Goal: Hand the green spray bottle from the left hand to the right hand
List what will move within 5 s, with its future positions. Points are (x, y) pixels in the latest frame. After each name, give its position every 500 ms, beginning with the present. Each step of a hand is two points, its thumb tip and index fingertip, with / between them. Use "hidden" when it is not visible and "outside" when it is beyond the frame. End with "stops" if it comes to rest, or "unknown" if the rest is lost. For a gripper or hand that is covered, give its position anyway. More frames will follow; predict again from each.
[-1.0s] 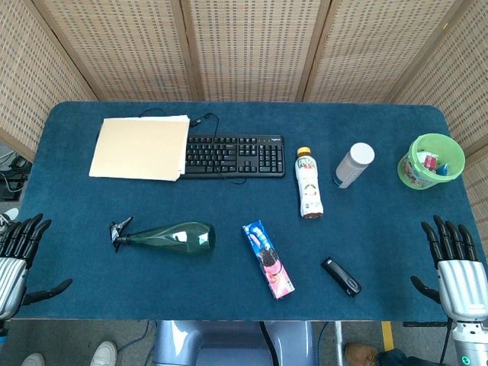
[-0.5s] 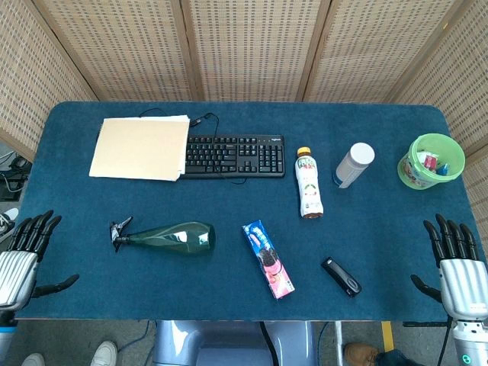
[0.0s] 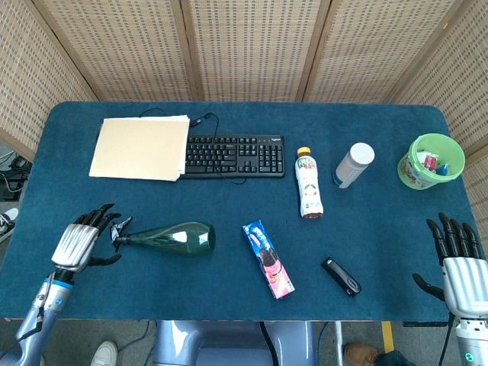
green spray bottle: (166, 236) (166, 236) (167, 230) (167, 219) (225, 210) (296, 213) (305, 212) (309, 212) (303, 211) (298, 211) (296, 212)
left robot hand: (120, 255)/(120, 215) (142, 251)/(141, 223) (146, 243)/(144, 221) (147, 232)/(145, 213) (199, 221)/(199, 200) (266, 222)/(266, 198) (276, 221)/(275, 198) (280, 222)/(278, 199) (276, 222)/(274, 199) (273, 222)/(273, 198) (266, 226)/(266, 171)
right robot hand: (413, 274)/(428, 220) (418, 273)/(435, 218) (418, 272)/(436, 217) (412, 273)/(425, 218) (377, 252)/(375, 197) (350, 241)/(336, 185) (341, 240)/(326, 185) (323, 237)/(306, 183) (320, 232)/(303, 182) (318, 229)/(305, 187) (317, 230)/(306, 189)

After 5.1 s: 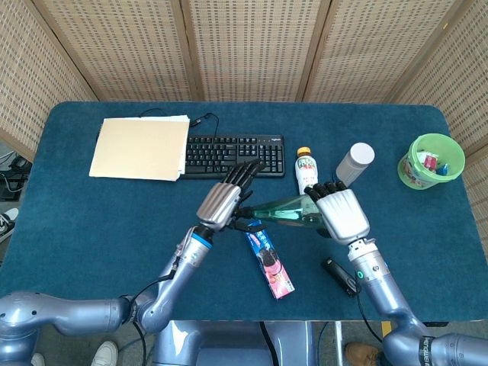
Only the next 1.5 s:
green spray bottle: (295, 212) (288, 216) (246, 221) (220, 223)
left robot hand: (265, 227)/(265, 164) (191, 189)/(175, 124) (86, 211)/(50, 153) (75, 226)/(40, 168)
right robot hand: (317, 230)/(306, 189) (313, 235)/(302, 195) (276, 247)/(263, 203) (238, 256)/(236, 210)

